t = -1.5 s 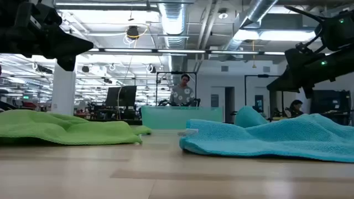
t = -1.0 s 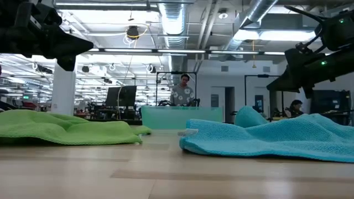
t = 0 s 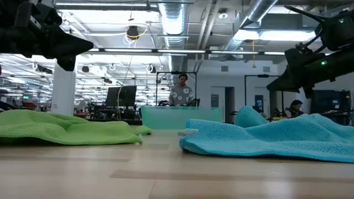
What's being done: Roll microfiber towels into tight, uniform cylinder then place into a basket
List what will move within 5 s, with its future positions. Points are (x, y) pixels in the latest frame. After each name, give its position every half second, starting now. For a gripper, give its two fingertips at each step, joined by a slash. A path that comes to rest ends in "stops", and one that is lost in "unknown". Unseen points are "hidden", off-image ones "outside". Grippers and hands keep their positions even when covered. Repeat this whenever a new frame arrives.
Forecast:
robot's right gripper: (268, 91)/(269, 91) (268, 91)/(269, 91) (268, 91)/(269, 91) (268, 91)/(269, 91) (268, 91)/(269, 91) (268, 90)/(269, 91) (265, 79)/(266, 80) (263, 44)/(263, 46) (275, 16)/(274, 17) (263, 29)/(263, 31) (233, 67)/(233, 68)

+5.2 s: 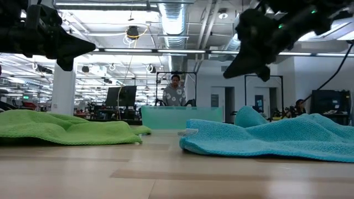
blue microfiber towel: (274, 138) (274, 138) (271, 137) (257, 137) (243, 136) (235, 135) stops
robot's right gripper: (224, 80)/(224, 81) (212, 110)/(213, 111) (215, 135)/(215, 136) (184, 136)/(185, 137) (174, 122)/(175, 122) (202, 81)/(203, 81) (263, 81)/(263, 81) (309, 82)/(308, 83) (344, 85)/(337, 89) outside outside

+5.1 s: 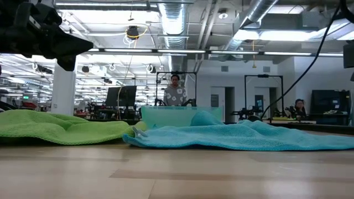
robot's left gripper: (93, 47)/(93, 47) (93, 47)/(93, 47) (93, 47)/(93, 47) (93, 47)/(93, 47) (92, 46)/(92, 46) (97, 21)/(97, 21) (124, 22)/(124, 22) (150, 28)/(148, 24) (162, 42)/(151, 38) (171, 90)/(156, 90) (162, 140)/(146, 146)
robot's right gripper: outside outside outside outside outside outside (353, 147)/(353, 147) (345, 145)/(345, 145) (344, 145)/(344, 145) stops

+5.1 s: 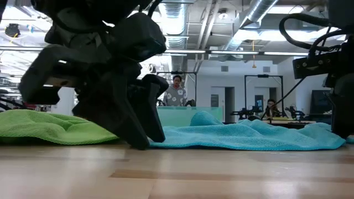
blue microfiber towel: (239, 135) (239, 135) (239, 135) (233, 121) (234, 108) (238, 109) (237, 108) (234, 111) (230, 117) (228, 120) (233, 124)
robot's left gripper: (163, 143)/(148, 149) (153, 147)/(145, 153) (146, 141)/(145, 142) (137, 88)/(137, 88) (99, 73)/(99, 73) (121, 76)/(121, 76) (133, 69)/(133, 69) (135, 75)/(135, 75) (135, 86)/(135, 86) (139, 88)/(139, 88) (140, 89)/(140, 89)
robot's right gripper: (340, 146)/(340, 146) (339, 146)/(339, 146) outside outside outside outside outside (333, 108)/(332, 108) (313, 114)/(313, 114) (307, 113)/(306, 113) (306, 113)/(306, 113)

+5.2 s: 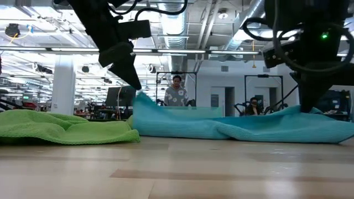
blue microfiber towel: (236, 126) (240, 130) (240, 132) (241, 132) (243, 132) (245, 132) (258, 132) stops
robot's left gripper: (140, 88)/(140, 90) (137, 94)/(136, 95) (136, 94)/(135, 94) (133, 92)/(131, 93) (134, 89)/(132, 89) (109, 97)/(106, 97) (110, 97)/(106, 96) (135, 94)/(131, 94) (162, 68)/(160, 65) (145, 46)/(143, 42) (144, 80)/(145, 76)
robot's right gripper: (307, 115)/(307, 115) (304, 116)/(303, 114) (309, 111)/(309, 104) (305, 117)/(303, 113) (296, 128)/(296, 125) (331, 140)/(330, 136) outside (344, 120)/(344, 116) (288, 68)/(286, 67) (281, 41)/(283, 39) (302, 72)/(306, 72)

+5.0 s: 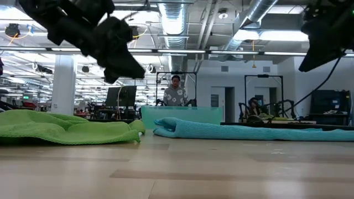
robot's left gripper: (144, 80)/(145, 76) (157, 109)/(160, 105) (149, 120)/(155, 113) (149, 124)/(155, 118) (156, 130)/(163, 124) (155, 131)/(162, 127) (154, 124)/(160, 119) (155, 123)/(162, 118) (155, 124)/(162, 118) (156, 124)/(164, 118) (160, 127)/(168, 122)

